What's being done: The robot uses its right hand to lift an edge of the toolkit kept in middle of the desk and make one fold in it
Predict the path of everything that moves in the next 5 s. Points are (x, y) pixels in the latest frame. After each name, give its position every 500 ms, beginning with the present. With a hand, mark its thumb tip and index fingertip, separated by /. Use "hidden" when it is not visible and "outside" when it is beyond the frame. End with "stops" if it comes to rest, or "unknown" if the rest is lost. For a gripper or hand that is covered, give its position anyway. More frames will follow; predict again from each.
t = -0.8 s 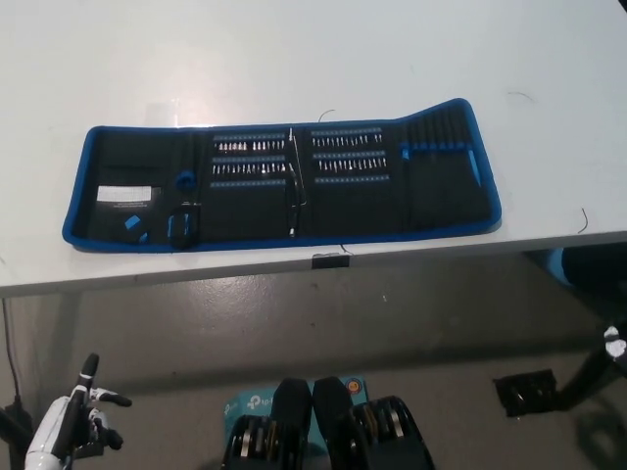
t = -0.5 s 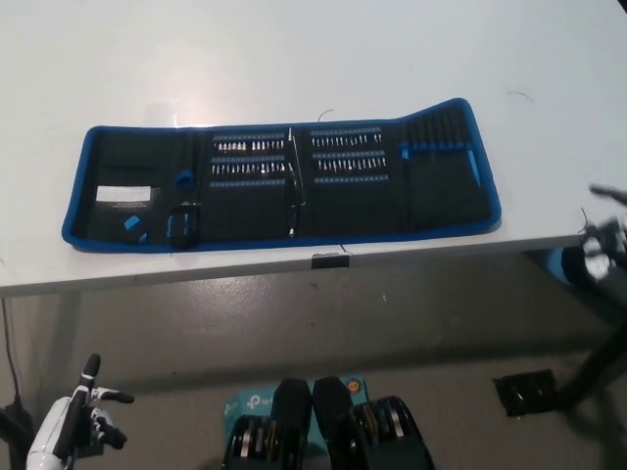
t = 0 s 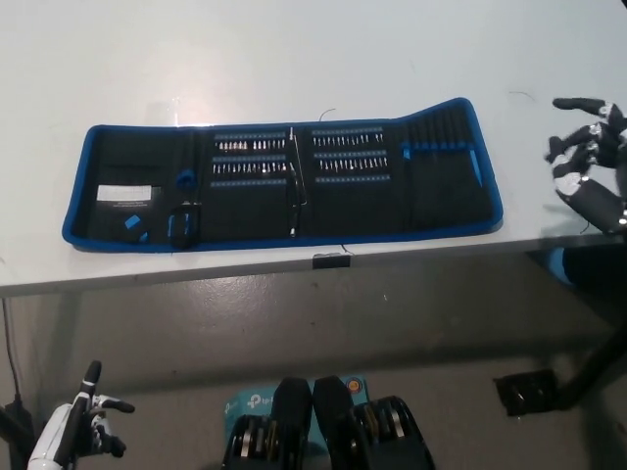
left robot hand: (133, 409)/(97, 362) (135, 407)/(99, 362) (140, 406)/(103, 362) (145, 408)/(107, 362) (148, 408)/(110, 362) (149, 409)/(111, 364) (149, 418)/(109, 377) (147, 415)/(108, 375) (152, 413)/(111, 373) stops
right robot hand: (554, 139)/(555, 102) (507, 166)/(540, 115) (496, 191)/(542, 144) (496, 194)/(544, 154) (463, 167)/(512, 122) (431, 145)/(483, 92) (491, 154)/(546, 98) (512, 88)/(573, 21) (463, 184)/(511, 130) (456, 188)/(506, 139) (449, 192)/(500, 146)

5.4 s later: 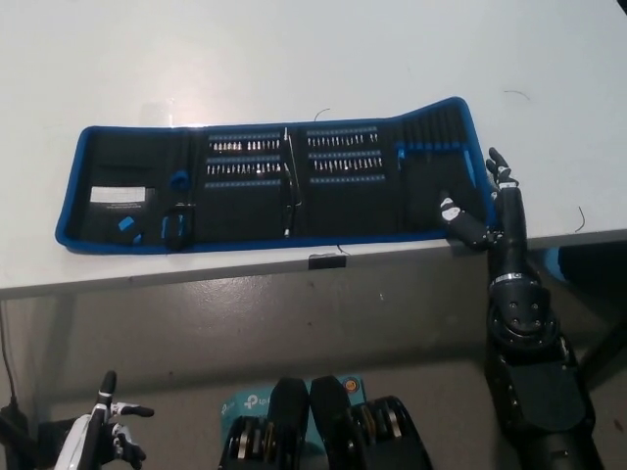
black and blue toolkit case: (283, 182) (265, 183) (257, 183) (243, 177) (222, 183) (207, 195) stops
left robot hand: (153, 412)/(112, 372) (153, 412)/(112, 370) (155, 411)/(114, 368) (155, 413)/(115, 369) (156, 405)/(117, 360) (157, 392)/(120, 347) (159, 399)/(123, 351) (158, 408)/(122, 359) (154, 407)/(116, 361) (151, 409)/(112, 363) (148, 410)/(110, 365)
right robot hand: (444, 192)/(492, 149) (449, 194)/(476, 168) (451, 195)/(465, 181) (408, 140)/(424, 123) (351, 153)/(359, 132) (313, 221)/(308, 198) (305, 237)/(301, 200) (277, 256)/(288, 157) (321, 220)/(343, 127) (449, 245)/(479, 177) (530, 321)/(562, 268)

